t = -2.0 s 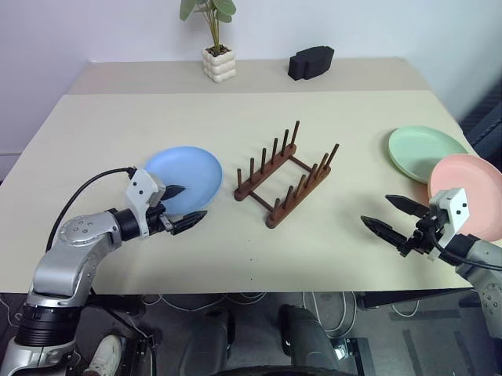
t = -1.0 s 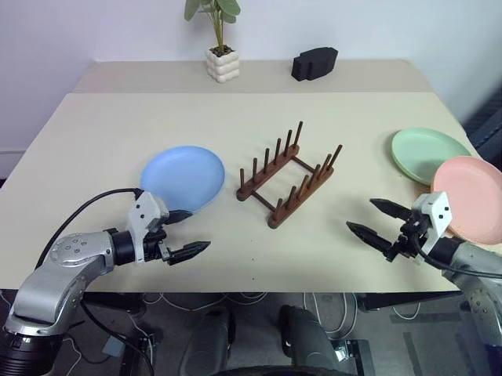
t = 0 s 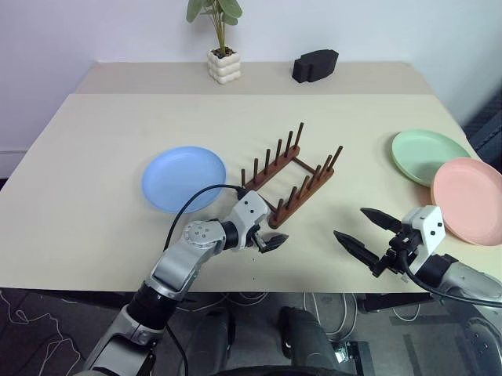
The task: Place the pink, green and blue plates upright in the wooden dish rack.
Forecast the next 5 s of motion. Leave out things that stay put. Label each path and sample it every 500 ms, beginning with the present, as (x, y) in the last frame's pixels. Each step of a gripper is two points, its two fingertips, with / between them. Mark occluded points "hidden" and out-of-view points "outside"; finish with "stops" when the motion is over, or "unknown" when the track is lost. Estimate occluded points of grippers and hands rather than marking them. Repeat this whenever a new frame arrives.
wooden dish rack: (287, 179) (303, 185) (317, 198) (322, 206) (322, 206) (322, 203) (320, 194) (322, 187) stops
pink plate: (473, 201) (473, 201) (473, 201) (473, 201) (473, 201) (473, 201) (473, 201) (473, 201) (473, 201) (472, 201) (472, 169)
left gripper: (271, 211)/(289, 236) (274, 217)/(281, 229) (276, 220)/(280, 233) (274, 221)/(275, 247) (265, 239)/(266, 245) (281, 237)/(282, 240) (282, 227)/(283, 229) (279, 220)/(279, 223) (280, 233)/(281, 235) (294, 230)/(295, 233) (294, 229)/(295, 232)
right gripper: (360, 208)/(333, 230) (363, 229)/(337, 252) (361, 236)/(334, 259) (360, 237)/(336, 259) (365, 254)/(360, 259) (361, 240)/(360, 242) (359, 225)/(357, 228) (368, 219)/(363, 223) (422, 217)/(399, 232) (454, 215)/(425, 227) (446, 195)/(437, 199)

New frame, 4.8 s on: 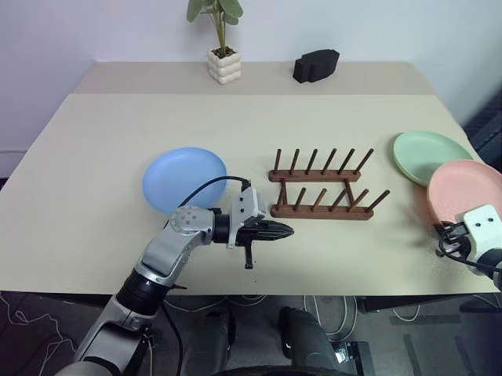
pink plate: (469, 201) (475, 122) (452, 87) (405, 117) (395, 139) (387, 158) (386, 167) (376, 163) stops
green plate: (431, 158) (435, 161) (438, 162) (438, 162) (438, 162) (438, 162) (438, 162) (431, 157) (431, 157) (456, 153) (486, 55)
left gripper: (293, 230)/(293, 233) (296, 229)/(297, 232) (297, 229)/(298, 232) (294, 230)/(295, 233) (293, 229)/(293, 232) (292, 228)/(292, 231) (290, 227)/(291, 230) (291, 226)/(292, 228) (285, 222)/(285, 224) (282, 222)/(283, 225) (273, 209)/(274, 211)
right gripper: (441, 222)/(435, 226) (453, 155)/(440, 159) (449, 118)/(435, 120) (425, 131)/(419, 132) (415, 145)/(410, 146) (417, 152)/(410, 153) (472, 127)/(457, 131) (467, 178)/(428, 192) (427, 180)/(423, 185) (437, 177)/(433, 181) (462, 87)/(455, 89)

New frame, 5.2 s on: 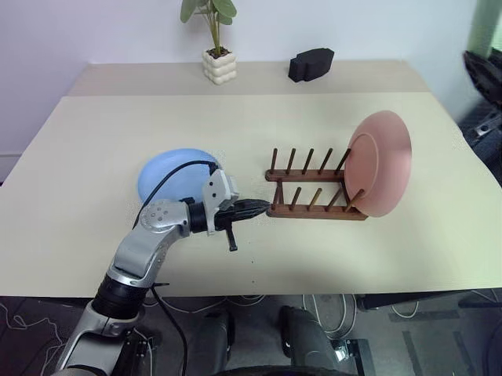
pink plate: (378, 164) (384, 166) (385, 166) (392, 167) (404, 169) stops
green plate: (498, 16) (357, 79) (356, 122) (359, 133) (357, 140) (355, 143) (343, 162) (339, 162) stops
blue plate: (183, 180) (183, 180) (183, 180) (183, 180) (183, 180) (183, 180) (183, 180) (183, 180) (183, 180) (183, 180) (193, 175)
left gripper: (270, 204)/(271, 206) (256, 194)/(256, 196) (258, 198)/(259, 200) (259, 198)/(260, 201) (259, 198)/(260, 201) (259, 198)/(260, 201) (254, 191)/(257, 196) (246, 178)/(252, 188) (154, 150)/(180, 160) (153, 184)/(160, 182) (155, 167)/(158, 163)
right gripper: (472, 51)/(464, 52) (363, 119)/(357, 121) (368, 141)/(363, 143) (372, 150)/(366, 151) (368, 156)/(363, 158) (366, 160)/(361, 161) (388, 125)/(366, 142) (410, 67)/(377, 103) (297, 104)/(273, 150) (278, 145)/(263, 190) (278, 151)/(265, 197)

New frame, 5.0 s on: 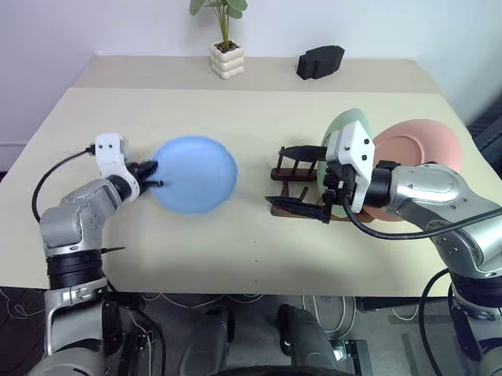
blue plate: (193, 175) (233, 59) (264, 52) (265, 59) (256, 49) (274, 20) (282, 89) (295, 120) (293, 132) (290, 157) (295, 159)
left gripper: (155, 167)/(158, 163) (175, 33)/(180, 33) (201, 18)/(207, 18) (205, 23)/(224, 26) (110, 0)/(149, 0) (162, 156)/(190, 172) (206, 182)/(227, 209) (215, 182)/(235, 210) (215, 180)/(236, 208) stops
right gripper: (278, 151)/(265, 197) (282, 108)/(267, 157) (267, 97)/(258, 145) (260, 118)/(260, 132) (249, 112)/(251, 120) (281, 66)/(262, 75) (285, 102)/(279, 103) (297, 121)/(293, 121) (296, 129)/(291, 131) (303, 128)/(285, 126) (344, 87)/(310, 112)

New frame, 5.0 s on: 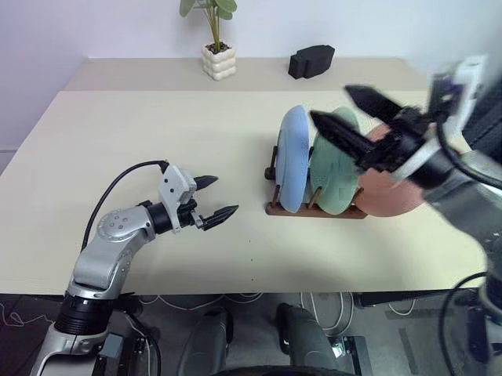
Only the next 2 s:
pink plate: (401, 166) (404, 168) (387, 164) (381, 163) (381, 163)
left gripper: (218, 178)/(239, 206) (233, 187)/(249, 219) (250, 196)/(264, 231) (242, 193)/(258, 226) (195, 189)/(217, 212)
right gripper: (344, 87)/(310, 112) outside (420, 153)/(419, 157) (438, 176)/(435, 179) (420, 207)/(417, 210)

